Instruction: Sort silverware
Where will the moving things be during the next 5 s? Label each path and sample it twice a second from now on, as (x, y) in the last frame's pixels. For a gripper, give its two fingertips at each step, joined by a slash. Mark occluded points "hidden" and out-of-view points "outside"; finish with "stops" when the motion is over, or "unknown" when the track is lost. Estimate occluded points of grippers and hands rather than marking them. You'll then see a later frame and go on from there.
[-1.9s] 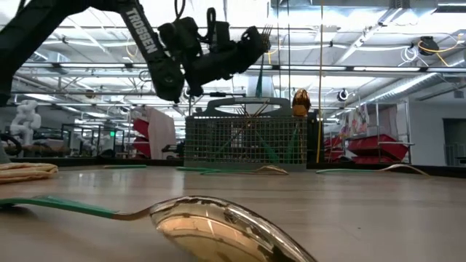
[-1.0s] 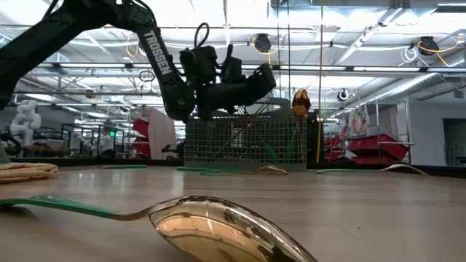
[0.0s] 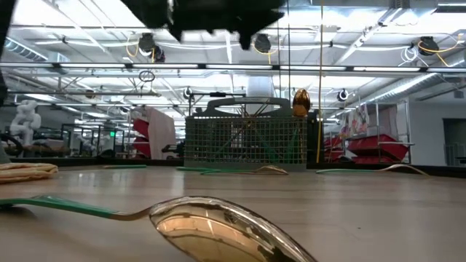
gold spoon with green handle: (160, 222) (160, 222) (160, 222) (160, 222) (160, 222) (160, 222) (160, 222) (160, 222) (173, 222) (194, 181) (200, 82)
robot's left gripper: (283, 13)/(282, 3) (162, 3)/outside (134, 100)/(85, 86) (158, 132)/(106, 122) (140, 74)/(62, 46) (136, 144)/(53, 132) (125, 149)/(38, 133) (162, 204)/(99, 205) (161, 244)/(108, 249) (187, 229)/(185, 230) (262, 95)/(262, 95)

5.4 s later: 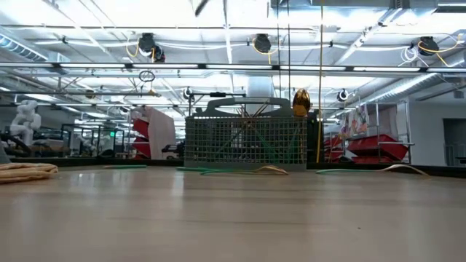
gold spoon with green handle: (205, 2) (216, 2) (229, 9) (255, 29) (270, 49) (282, 69) (290, 86) (294, 107) (297, 123) (298, 127) (298, 127)
robot's left gripper: outside outside outside (261, 18)/(260, 18) (270, 35)/(270, 35) (286, 49)/(286, 49) (297, 66)/(297, 66) (297, 85)/(298, 84) (297, 93)/(301, 91) (301, 93)/(305, 92) (298, 25)/(302, 23)

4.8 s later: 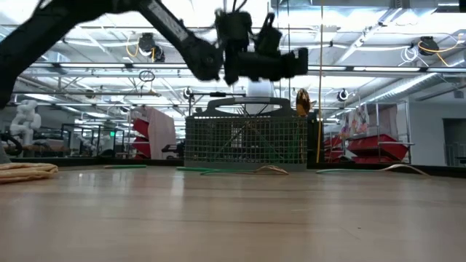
gold knife with green handle: (106, 167) (106, 167) (106, 167) (106, 167) (106, 167) (106, 167) (147, 172) (215, 180) (257, 180) stops
gold spoon with green handle: (245, 171) (245, 171) (245, 171) (245, 171) (245, 171) (245, 171) (248, 171) (251, 171) (256, 171) stops
robot's left gripper: (300, 64)/(304, 64) outside (162, 56)/(161, 55) (127, 111)/(130, 113) (111, 140)/(111, 140) (110, 168)/(110, 168) (126, 171)/(126, 171) (193, 133)/(193, 133) (204, 54)/(204, 54) outside outside
robot's right gripper: outside (372, 7)/(373, 8) (328, 47)/(330, 48) (316, 79)/(318, 78) (314, 78)/(316, 77) (316, 66)/(317, 68) (317, 55)/(317, 59) (314, 53)/(314, 56) (276, 89)/(277, 95) (235, 140)/(236, 135) (228, 189)/(231, 182)

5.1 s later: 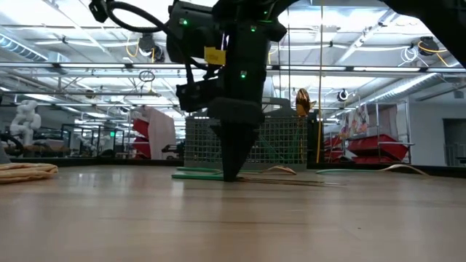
gold knife with green handle: (257, 180) (245, 180) (254, 176) (256, 176) (256, 176) (255, 176) (249, 169) (239, 154) (218, 98) (210, 68) (220, 81)
robot's left gripper: outside outside outside outside (120, 4)/(119, 2) (121, 5)/(120, 4) (119, 8)/(119, 7) (117, 14)/(116, 13) (111, 8)/(110, 7) stops
robot's right gripper: (232, 201)/(234, 193) (236, 200)/(236, 200) (216, 152)/(217, 152) (237, 165)/(240, 163) (235, 181)/(239, 178) (247, 192)/(247, 192) (236, 182)/(236, 182) (221, 169)/(221, 169) (193, 84)/(193, 84) (204, 56)/(204, 56) (213, 66)/(213, 66)

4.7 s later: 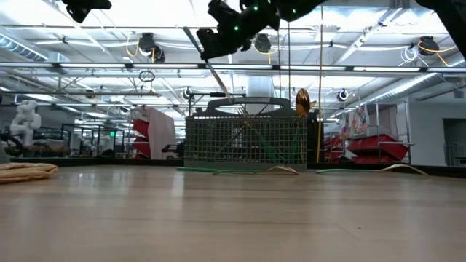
gold knife with green handle: (211, 69) (223, 88) (225, 108) (226, 127) (224, 129) (221, 130) stops
gold spoon with green handle: (256, 171) (256, 171) (256, 171) (256, 171) (256, 171) (256, 171) (257, 171) (261, 171) (269, 142) (288, 92) (296, 85)
robot's left gripper: (111, 9)/(110, 8) (112, 10)/(111, 9) (113, 9)/(113, 8) (113, 9)/(113, 8) (114, 25)/(113, 24) (114, 30)/(114, 29) stops
robot's right gripper: (202, 55)/(202, 55) (223, 72)/(223, 72) (222, 89)/(223, 89) (221, 93)/(225, 94) (212, 80)/(218, 80) (257, 136)/(256, 135) (271, 163)/(267, 162) (272, 182)/(271, 182) (269, 150)/(269, 150) (300, 78)/(300, 78) (300, 73)/(300, 73)

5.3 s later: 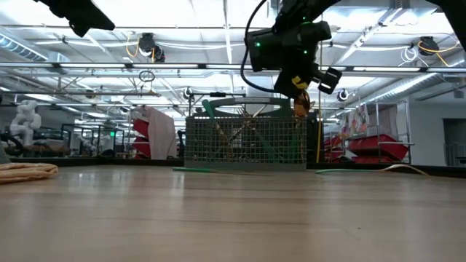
gold spoon with green handle: (293, 98) (293, 115) (293, 122) (293, 127) (293, 131) stops
robot's right gripper: (297, 82)/(297, 82) (304, 93)/(304, 93) (309, 99)/(305, 98) (301, 87)/(294, 81) (227, 70)/(233, 70) (208, 107)/(214, 106) (213, 116)/(220, 115) (214, 122)/(220, 121) (221, 127)/(221, 127) (208, 114)/(209, 113) (198, 84)/(203, 79)

